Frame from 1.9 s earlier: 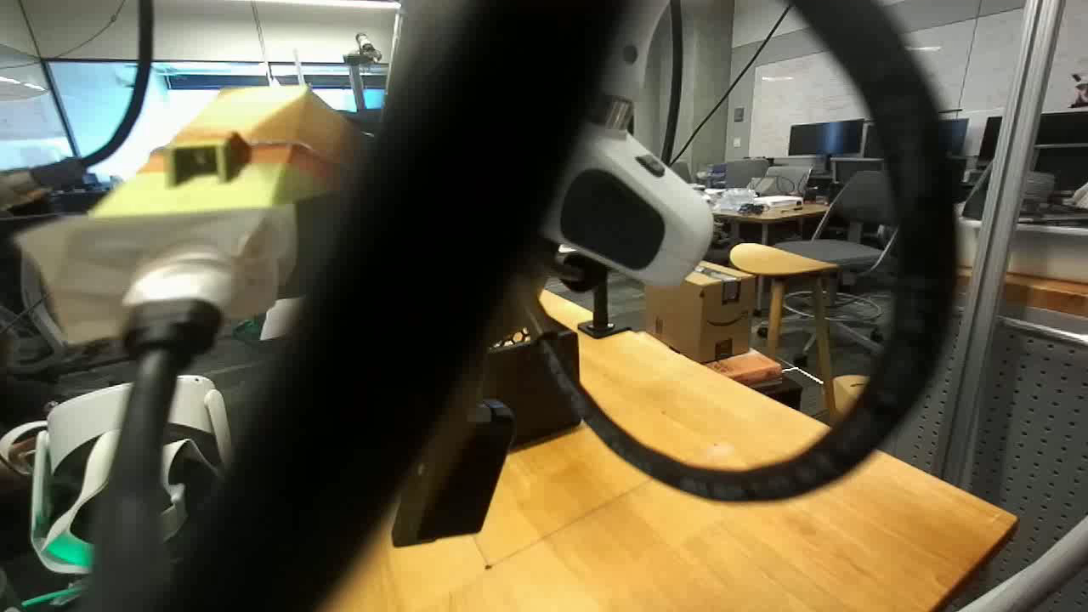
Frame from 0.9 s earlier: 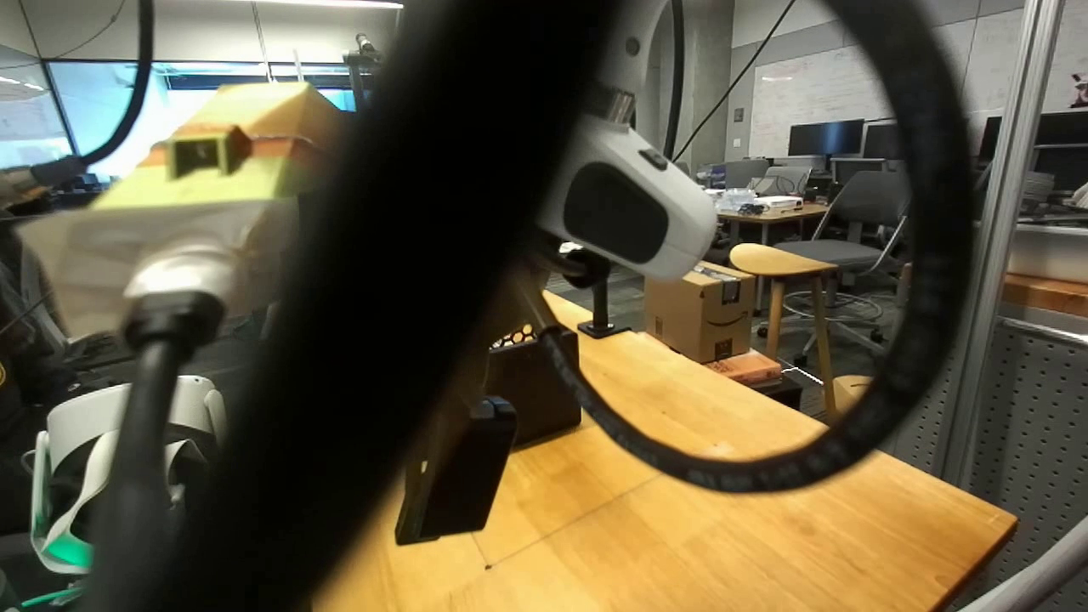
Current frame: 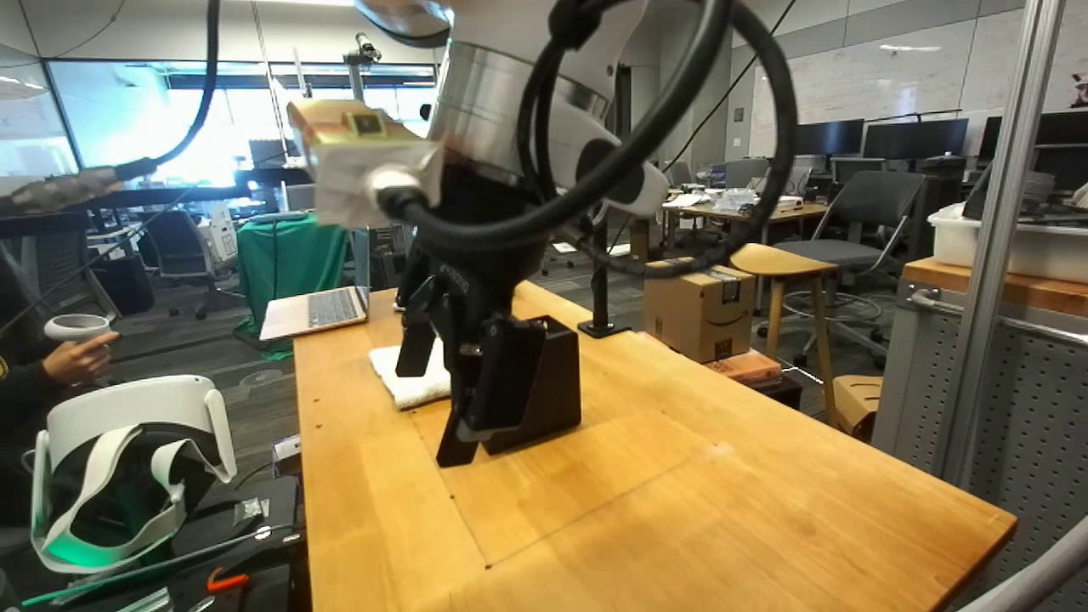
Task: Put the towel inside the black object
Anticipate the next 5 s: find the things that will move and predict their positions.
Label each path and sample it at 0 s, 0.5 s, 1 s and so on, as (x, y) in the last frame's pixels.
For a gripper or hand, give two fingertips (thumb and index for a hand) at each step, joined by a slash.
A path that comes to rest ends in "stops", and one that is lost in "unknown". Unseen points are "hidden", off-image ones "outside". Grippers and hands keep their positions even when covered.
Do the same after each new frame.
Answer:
white VR controller: (78, 340) (115, 299) (129, 295) (125, 304) (33, 354) (53, 366) (61, 346) (38, 356) (48, 371) (37, 376) (33, 383)
human hand: (90, 343)/(117, 335) (122, 291)/(146, 284) (125, 282)/(149, 272) (122, 292)/(147, 285) (36, 345)/(59, 357) (64, 359)/(89, 368) (73, 343)/(100, 346) (48, 354)/(79, 357) (58, 365)/(85, 373) (47, 374)/(76, 378) (40, 380)/(68, 388)
gripper: (450, 467)/(409, 385) (533, 350)/(456, 329) (549, 252)/(472, 259) (546, 239)/(472, 255) (549, 243)/(476, 259) (547, 254)/(485, 273) (523, 273)/(479, 291) (482, 291)/(445, 307) (476, 319)/(440, 333) (476, 343)/(441, 357) (472, 355)/(437, 369)

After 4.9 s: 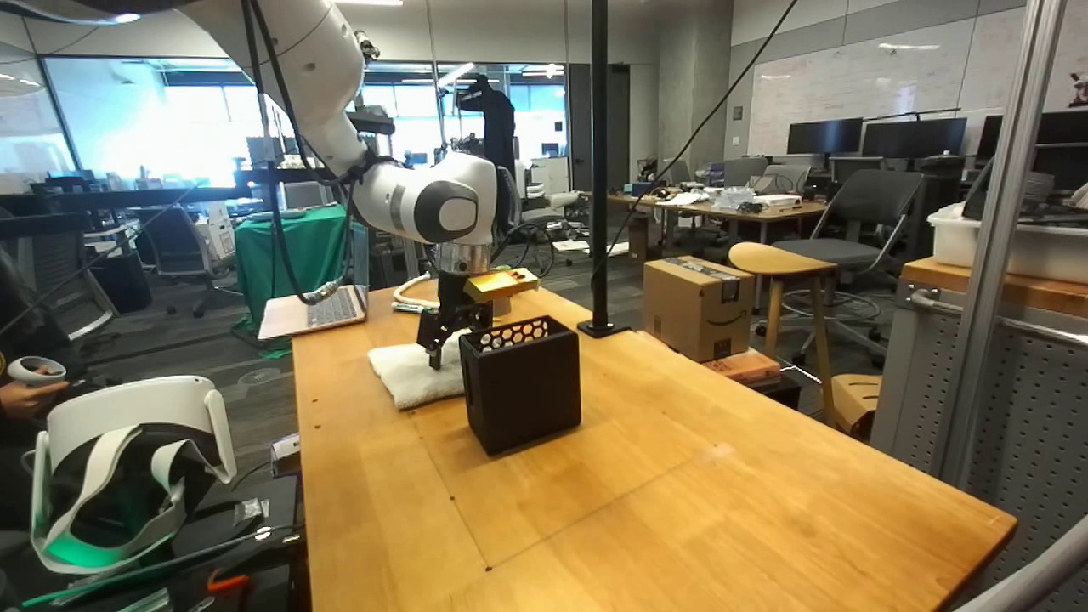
white towel: (435, 365) (437, 364) (474, 343) (514, 317) (536, 246) (546, 258) (544, 294) (533, 311) (523, 328) (510, 345) (508, 348)
black honeycomb holder: (520, 384) (520, 384) (520, 384) (520, 384) (520, 384) (520, 384) (518, 386) (515, 389) (512, 392) (502, 406) (501, 411)
white VR controller: (32, 381) (35, 389) (19, 359) (2, 328) hidden (2, 389) hidden hidden hidden hidden hidden
human hand: (39, 376)/(68, 384) (42, 392)/(68, 397) (23, 362)/(42, 366) (3, 332)/(15, 335) outside (2, 398)/(15, 400) outside outside outside outside outside
gripper: (473, 354)/(437, 368) (470, 362)/(448, 371) (473, 363)/(466, 366) (508, 301)/(501, 304) (531, 214)/(522, 219) (535, 235)/(526, 241) (537, 296)/(528, 301) (507, 316)/(498, 321) (510, 325)/(500, 329) (500, 347)/(489, 350) (502, 369)/(491, 372)

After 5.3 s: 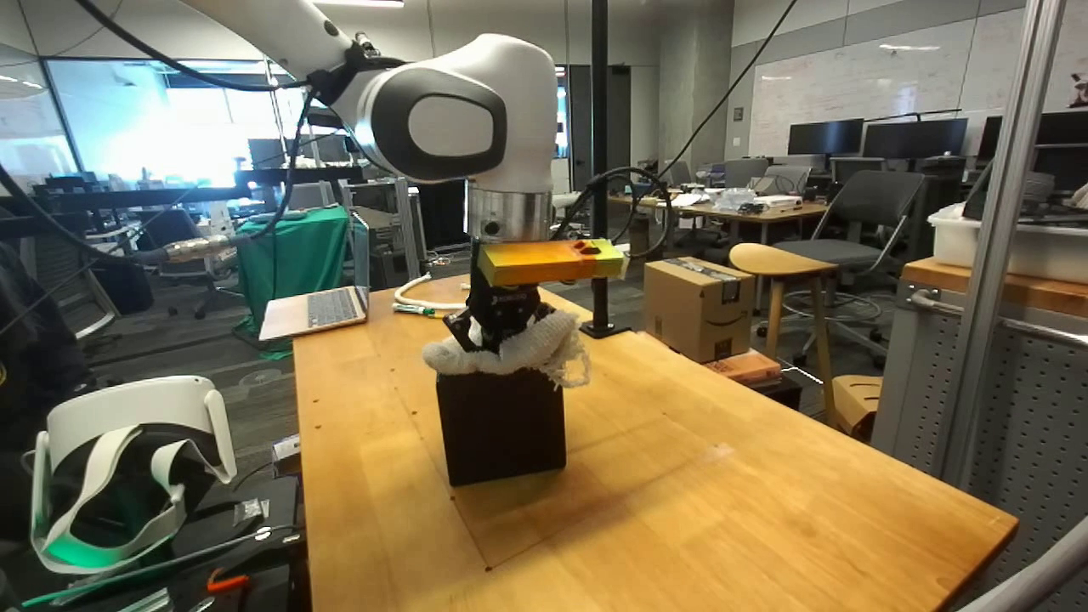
white towel: (510, 348) (516, 351) (518, 348) (519, 347) (520, 349) (522, 352) (528, 359) (543, 369) (562, 377) stops
black honeycomb holder: (501, 415) (506, 419) (510, 421) (510, 422) (512, 422) (513, 423) (523, 426) (542, 429) (561, 432) stops
gripper: (506, 387)/(494, 390) (511, 393)/(498, 396) (540, 332)/(494, 347) (534, 301)/(491, 315) (504, 336)/(502, 337) (513, 369)/(510, 369) (532, 385)/(529, 385) (546, 435)/(543, 435) (560, 439)/(557, 440) (573, 403)/(570, 404) (572, 319)/(569, 320)

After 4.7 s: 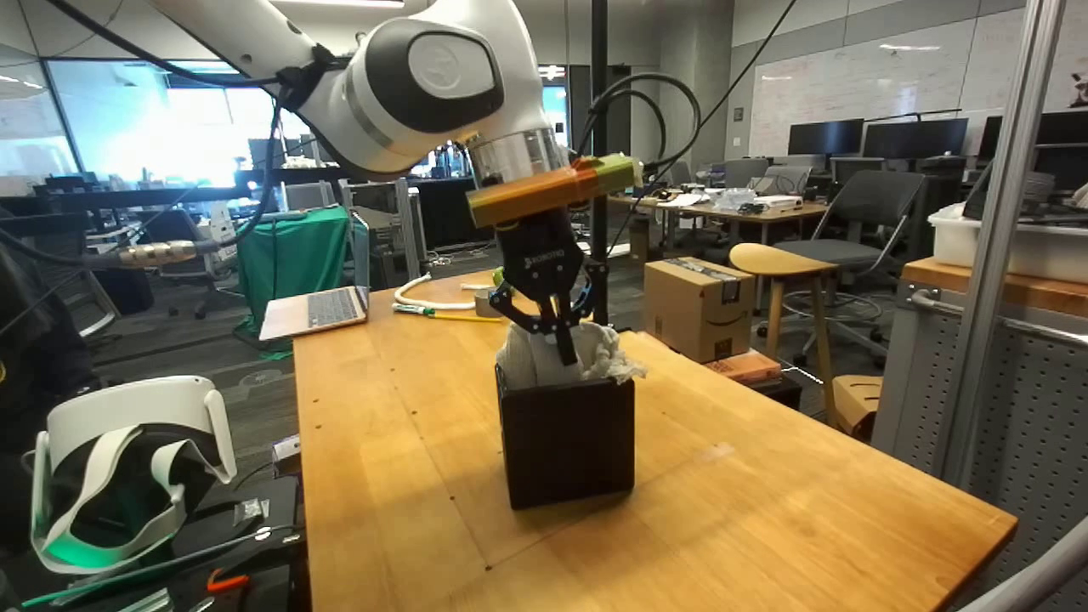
white towel: (563, 371) (563, 369) (563, 369) (563, 369) (563, 369) (563, 371) (563, 374) (563, 372) (563, 372) (563, 381) (561, 393)
gripper: (573, 365)/(569, 366) (576, 275)/(573, 276) (577, 260)/(575, 262) (563, 322)/(561, 323) (542, 316)/(538, 318) (508, 334)/(505, 335) (514, 335)/(512, 336) (538, 321)/(534, 322) (556, 343)/(552, 345) (559, 372)/(555, 373) (546, 406)/(542, 407)

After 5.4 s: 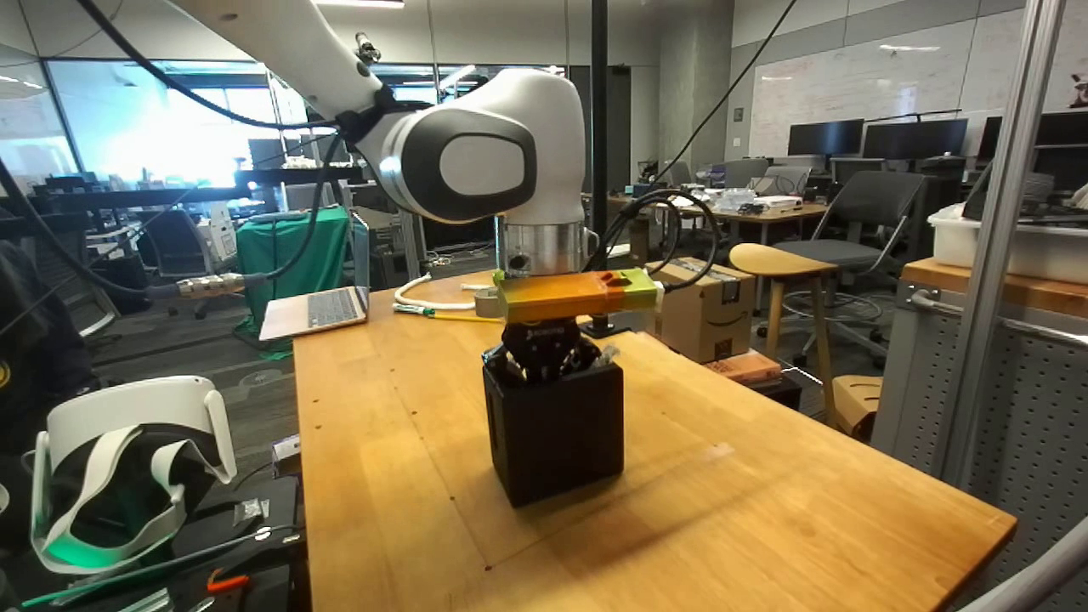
white VR controller: (0, 500) hidden hidden hidden (2, 418) (1, 434) (0, 444) hidden hidden hidden hidden
gripper: (545, 426)/(541, 427) (547, 437)/(544, 437) (555, 423)/(552, 424) (560, 357)/(557, 358) (564, 333)/(560, 334) (568, 346)/(565, 347) (563, 375)/(560, 375) (551, 424)/(547, 425) (560, 432)/(556, 432) (567, 427)/(563, 428) (589, 353)/(585, 354)

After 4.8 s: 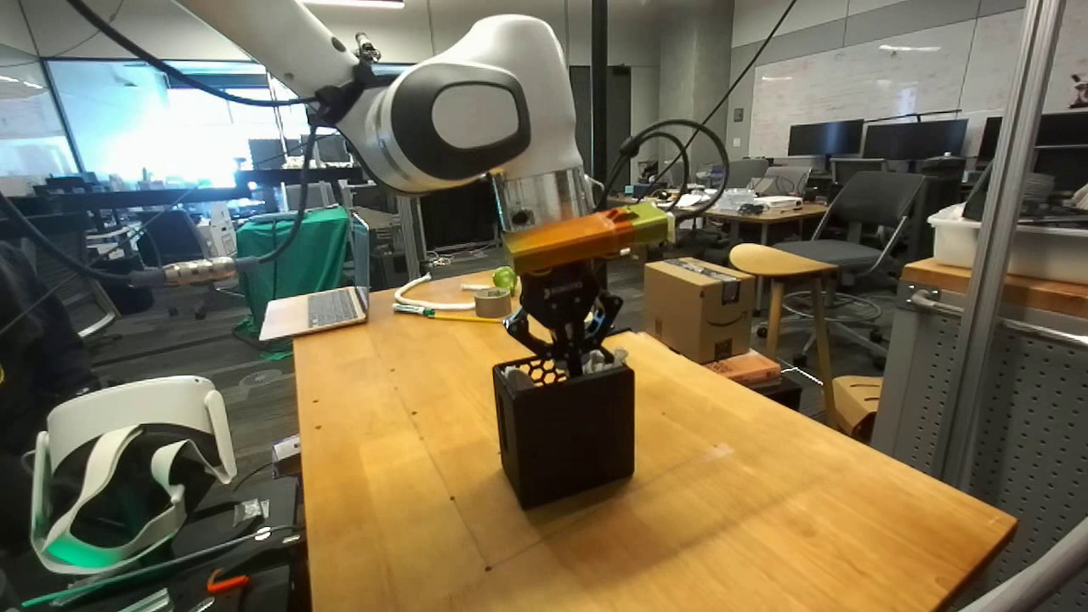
white VR controller: hidden (5, 422) (12, 428) (14, 434) (11, 439) (7, 449) (3, 452) (2, 452) (2, 442) hidden hidden
human hand: outside (7, 411)/(15, 433) (18, 424)/(30, 440) (24, 432)/(37, 446) (23, 432)/(32, 451) (17, 444)/(24, 464) (7, 447)/(10, 471) (4, 447)/(5, 471) outside outside outside
gripper: (580, 386)/(576, 387) (602, 317)/(599, 319) (623, 302)/(618, 305) (641, 315)/(606, 331) (659, 296)/(591, 325) (655, 309)/(586, 335) (655, 334)/(592, 355) (640, 352)/(617, 359) (630, 356)/(626, 358) (610, 342)/(606, 343) (584, 346)/(581, 347)

